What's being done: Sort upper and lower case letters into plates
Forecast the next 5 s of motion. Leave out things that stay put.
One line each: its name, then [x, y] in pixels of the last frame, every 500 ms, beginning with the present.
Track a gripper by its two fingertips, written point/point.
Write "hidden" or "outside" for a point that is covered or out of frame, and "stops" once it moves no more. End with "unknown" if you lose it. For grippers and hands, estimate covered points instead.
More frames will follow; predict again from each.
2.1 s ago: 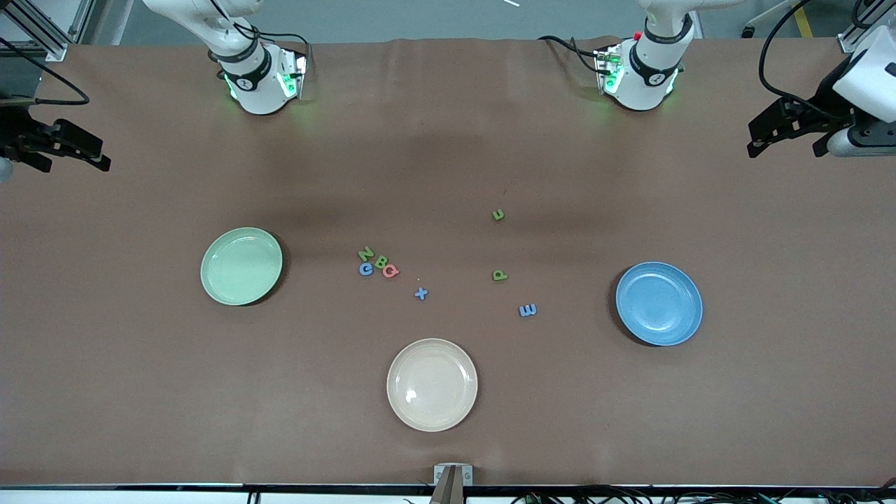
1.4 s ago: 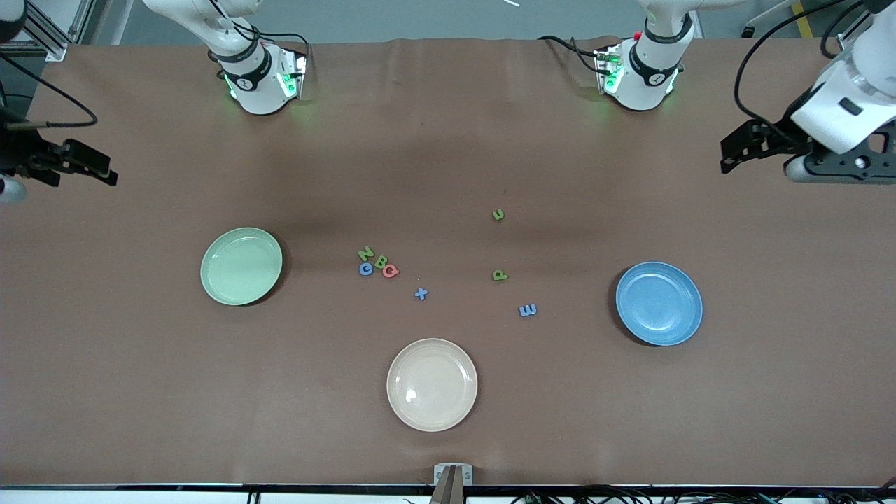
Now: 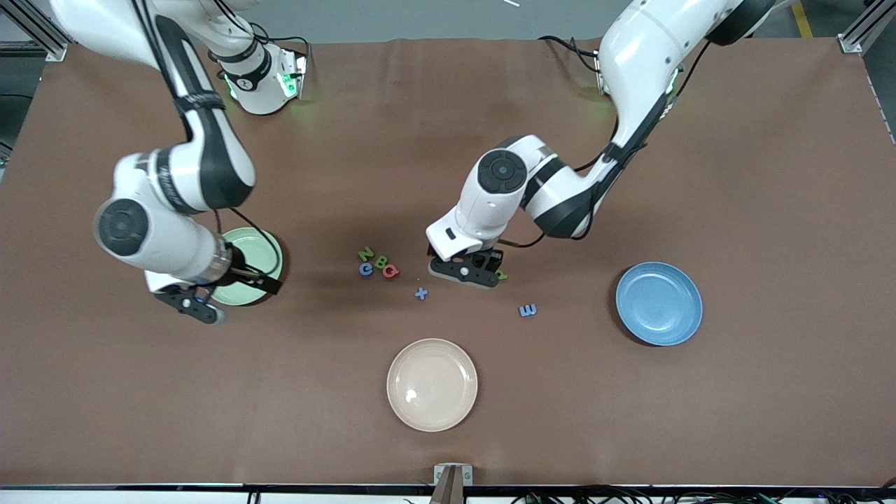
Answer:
robot's left gripper: [440, 264]/[474, 273] [426, 275]/[454, 283] [417, 277]/[440, 284] [415, 284]/[434, 291] [414, 288]/[432, 294] [418, 290]/[428, 293] [418, 290]/[427, 293] [430, 294]/[439, 297] [528, 300]/[539, 303] [661, 304]/[671, 306] [635, 298]/[665, 305]
robot's right gripper: [242, 270]/[278, 287] [293, 279]/[325, 298] [329, 278]/[358, 295] [344, 274]/[366, 288] [346, 269]/[368, 283] [355, 263]/[376, 277] [359, 263]/[377, 274] [362, 265]/[373, 272] [301, 264]/[314, 270] [224, 247]/[237, 251] [231, 246]/[243, 249]

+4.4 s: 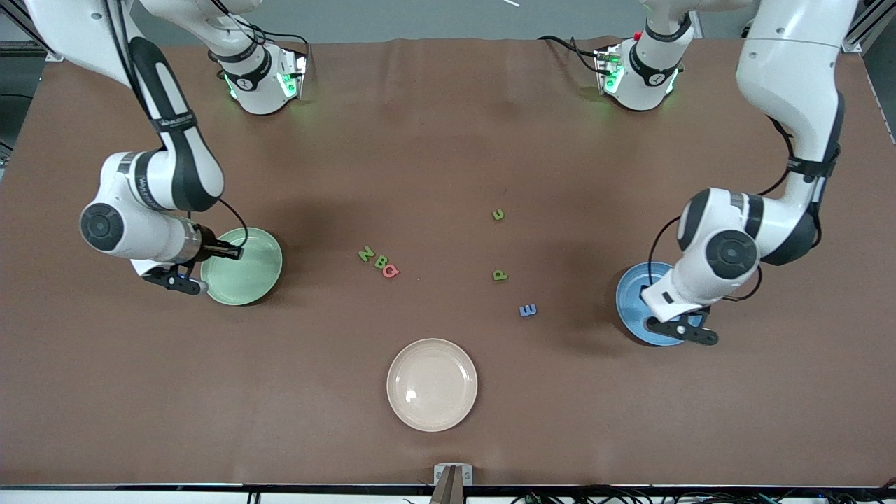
robot's left gripper: [658, 305]/[668, 307] [636, 298]/[662, 304] [642, 287]/[683, 302] [580, 281]/[620, 287] [523, 291]/[555, 284] [516, 302]/[539, 296] [521, 305]/[543, 299] [515, 310]/[537, 304] stops
robot's right gripper: [228, 249]/[241, 252] [229, 246]/[241, 249] [238, 244]/[250, 246] [234, 245]/[257, 249] [244, 254]/[276, 261] [314, 253]/[344, 268] [345, 247]/[371, 266] [348, 248]/[372, 264] [359, 248]/[376, 259] [364, 248]/[375, 257] [305, 252]/[317, 258]

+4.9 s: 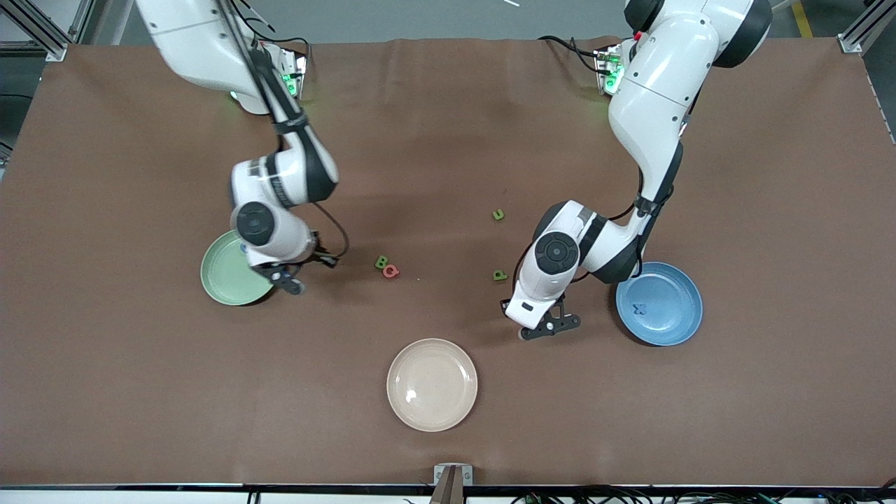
red letter Q: [391, 272] [391, 272] [391, 272] [391, 272] [391, 272] [391, 272] [391, 272] [394, 269] [400, 266] [406, 262] [407, 262]
robot's left gripper: [517, 311]/[538, 305] [520, 310]/[535, 306] [556, 321]/[572, 317] [609, 314]/[625, 310] [624, 303]/[640, 298] [623, 302]/[648, 295] [580, 298]/[617, 286] [514, 284]/[547, 273] [493, 278]/[521, 270] [490, 278]/[515, 270] [490, 276]/[512, 270]
robot's right gripper: [317, 251]/[329, 257] [244, 257]/[256, 262] [244, 256]/[256, 260] [252, 255]/[264, 258] [246, 253]/[274, 261] [295, 249]/[327, 267] [345, 250]/[372, 271] [349, 256]/[375, 279] [362, 250]/[387, 273] [374, 245]/[397, 266] [379, 252]/[392, 264]

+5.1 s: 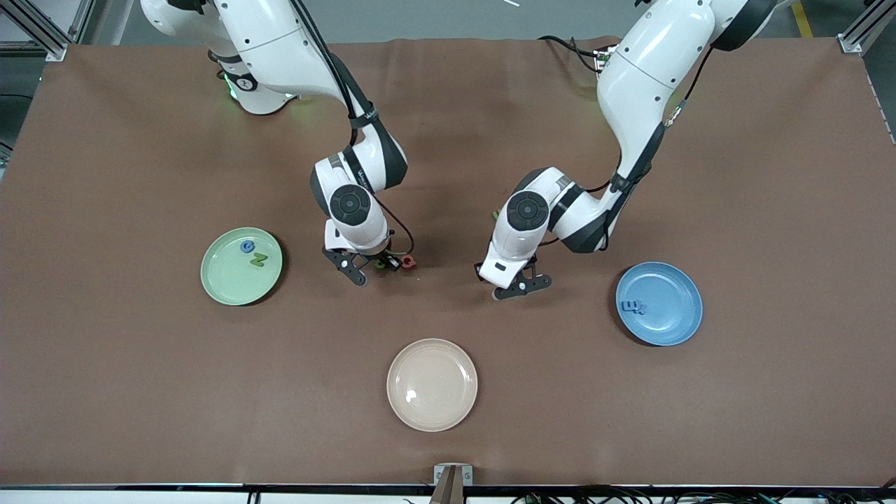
green letter B: [381, 262] [377, 263] hidden hidden [231, 270] stops
robot's left gripper: [490, 276]/[512, 270] [495, 276]/[507, 272] [564, 300]/[578, 297] [650, 305]/[664, 303] [644, 305]/[675, 301] [600, 284]/[638, 281] [543, 261]/[575, 254] [505, 243]/[528, 234] [490, 227]/[509, 218] [489, 218]/[507, 209] [490, 215]/[502, 208]
robot's right gripper: [379, 252]/[391, 263] [379, 256]/[386, 262] [317, 263]/[326, 268] [247, 265]/[256, 268] [230, 264]/[239, 266] [223, 260]/[232, 262] [217, 258]/[238, 262] [241, 256]/[274, 267] [310, 254]/[341, 271] [355, 257]/[382, 277] [376, 253]/[399, 276]

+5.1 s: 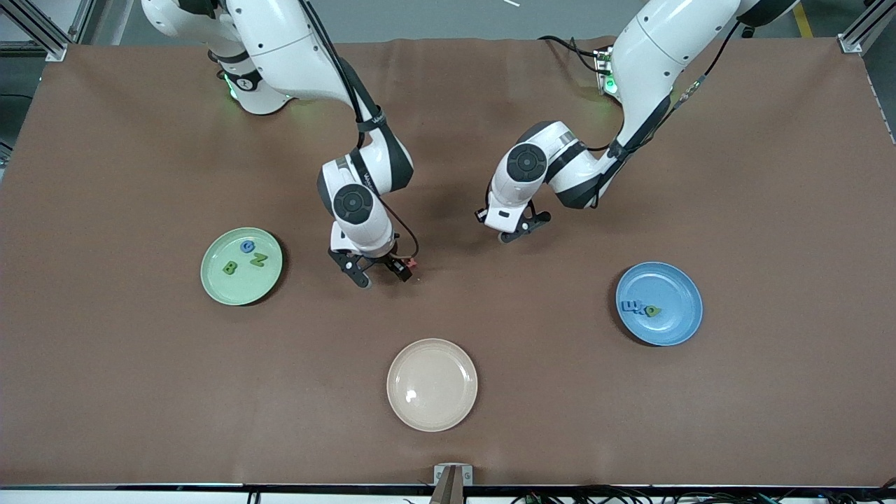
robot's left gripper: [492, 214]/[500, 210] [500, 237]/[508, 232] [565, 270]/[575, 265] [642, 285]/[653, 281] [676, 296]/[689, 294] [675, 307]/[713, 301] [703, 306]/[750, 303] [722, 308]/[772, 305] [749, 295]/[806, 292] [776, 286]/[839, 279] [773, 227]/[836, 216]
robot's right gripper: [381, 251]/[404, 274] [391, 248]/[412, 270] [399, 251]/[414, 268] [401, 251]/[415, 267] [406, 255]/[414, 264] [376, 262]/[386, 270] [290, 270]/[302, 276] [221, 272]/[234, 276] [232, 272]/[244, 276] [237, 272]/[251, 276] [220, 270]/[253, 280]

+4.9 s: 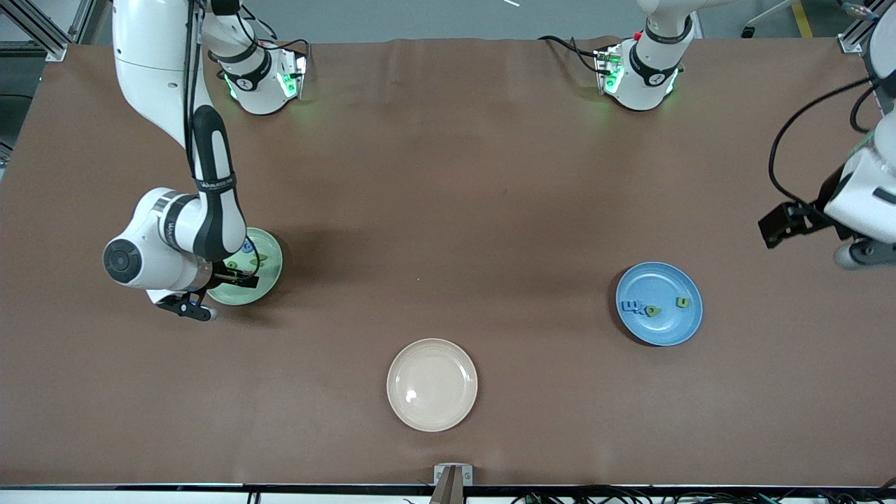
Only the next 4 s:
robot's left gripper: [768, 244]/[834, 236] [756, 192]/[817, 183] [757, 184]/[817, 174] [746, 172]/[805, 164] [743, 168]/[803, 164] [758, 168]/[819, 165] stops
robot's right gripper: [226, 271]/[256, 280] [194, 267]/[228, 277] [148, 255]/[188, 265] [110, 250]/[153, 259] [82, 239]/[129, 244] [83, 216]/[131, 219] [85, 195]/[136, 196] [80, 181]/[132, 181] [62, 170]/[116, 170]

